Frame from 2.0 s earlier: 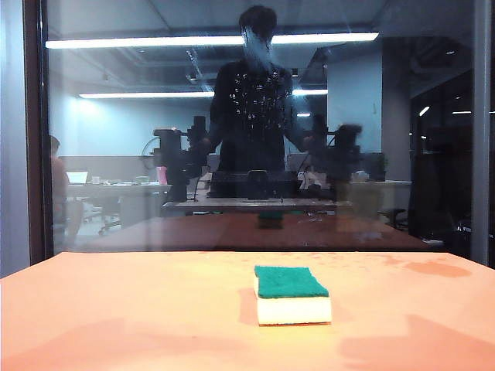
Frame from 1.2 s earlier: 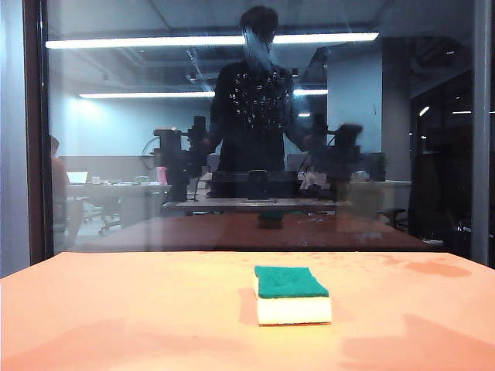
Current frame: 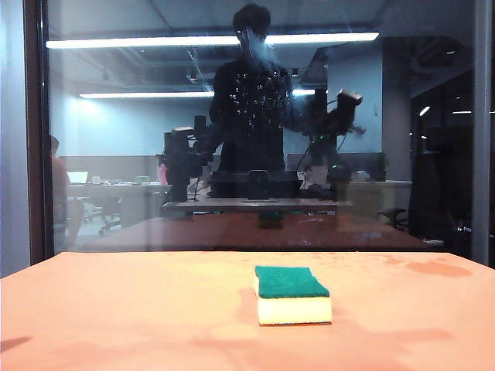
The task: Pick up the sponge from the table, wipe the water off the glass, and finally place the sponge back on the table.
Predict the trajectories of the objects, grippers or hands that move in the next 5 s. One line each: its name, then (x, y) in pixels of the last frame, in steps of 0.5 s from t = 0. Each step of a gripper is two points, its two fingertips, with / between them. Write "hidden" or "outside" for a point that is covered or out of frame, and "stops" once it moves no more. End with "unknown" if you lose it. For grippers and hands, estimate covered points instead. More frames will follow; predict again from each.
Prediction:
green and yellow sponge: (291, 295) (291, 295) (291, 295) (291, 295) (291, 295) (291, 295) (291, 295) (283, 295) (282, 295) (276, 260) (265, 185)
robot's left gripper: (29, 130)/(29, 130) (32, 130)/(32, 130) (33, 135)/(33, 135) (34, 135)/(34, 135) (34, 135)/(34, 135) (34, 135)/(34, 135) (34, 136)/(34, 136) (34, 136)/(34, 136) (34, 136)/(34, 136) (34, 135)/(34, 135) (28, 104)/(28, 104)
robot's right gripper: outside (416, 55)/(453, 101) (333, 159)/(388, 209) (302, 205)/(355, 249) (277, 248)/(334, 288) (273, 257)/(330, 295) (264, 272)/(315, 304) (290, 292)/(292, 293) (289, 290)/(291, 291) (281, 247)/(283, 247) (264, 173)/(266, 174)

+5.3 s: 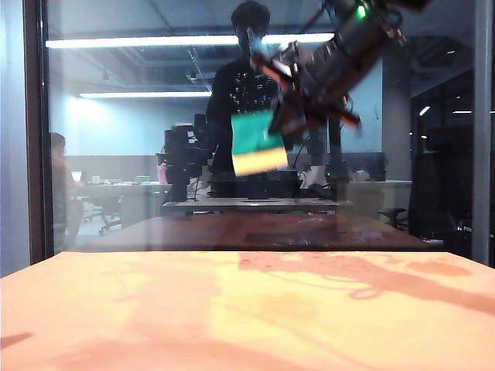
green and yellow sponge: (258, 142) (264, 92) (280, 70) (284, 85) (282, 123) (281, 85) (270, 95) (263, 103) (263, 72) (248, 90) (243, 109)
robot's left gripper: (26, 104)/(26, 104) (25, 105)/(25, 105) (16, 107)/(16, 107) (16, 107)/(16, 107) (16, 108)/(16, 108) stops
robot's right gripper: (262, 132)/(263, 133) (268, 81)/(269, 82) (297, 72)/(298, 73) (284, 65)/(285, 66) (288, 127)/(289, 127) (284, 70)/(285, 70) (271, 73)/(272, 73) (271, 137)/(272, 137) (268, 60)/(269, 61) (249, 59)/(250, 59) (250, 150)/(251, 150)

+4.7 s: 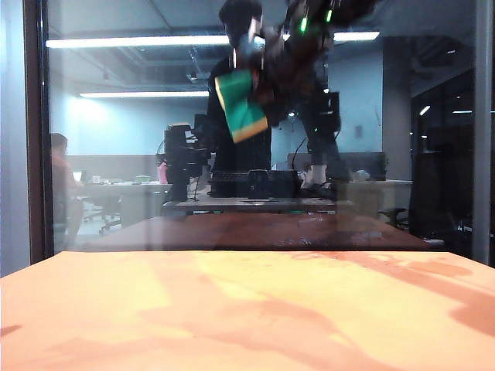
green and yellow sponge: (241, 105) (245, 111) (255, 56) (277, 53) (303, 86) (306, 54) hidden hidden hidden hidden hidden
robot's left gripper: (14, 111)/(14, 111) (14, 111)/(14, 111) (14, 111)/(14, 111) (14, 111)/(14, 111) (14, 112)/(14, 112) (14, 112)/(14, 112) (14, 111)/(14, 111) (14, 111)/(14, 111) (17, 111)/(17, 111) (17, 102)/(17, 102) (16, 93)/(16, 93)
robot's right gripper: (247, 111)/(248, 111) (251, 133)/(252, 134) (256, 42)/(257, 42) (292, 43)/(293, 44) (305, 81)/(306, 81) (312, 44)/(313, 44) outside outside outside outside outside

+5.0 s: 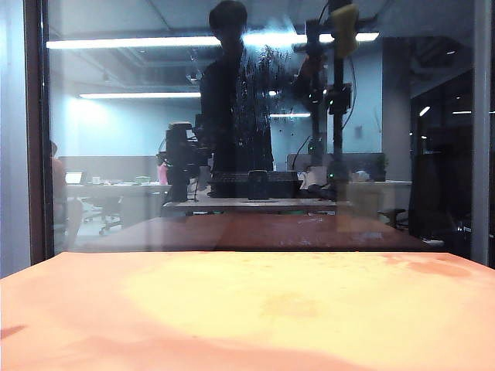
green and yellow sponge: hidden hidden (492, 0) (462, 46) (423, 104) (372, 165) (311, 221) (284, 260) (280, 299) stops
robot's left gripper: (16, 93)/(16, 93) (16, 93)/(16, 93) (16, 93)/(16, 93) (16, 93)/(16, 93) (16, 93)/(16, 93) (16, 93)/(16, 93) (16, 93)/(16, 93) (16, 93)/(16, 93) (16, 93)/(16, 93) (16, 93)/(16, 93) outside
robot's right gripper: outside outside outside (470, 8)/(472, 9) (432, 98)/(434, 99) (371, 153)/(372, 153) (314, 213)/(316, 213) (289, 261)/(290, 262) (285, 256)/(287, 257) (344, 170)/(344, 170) outside

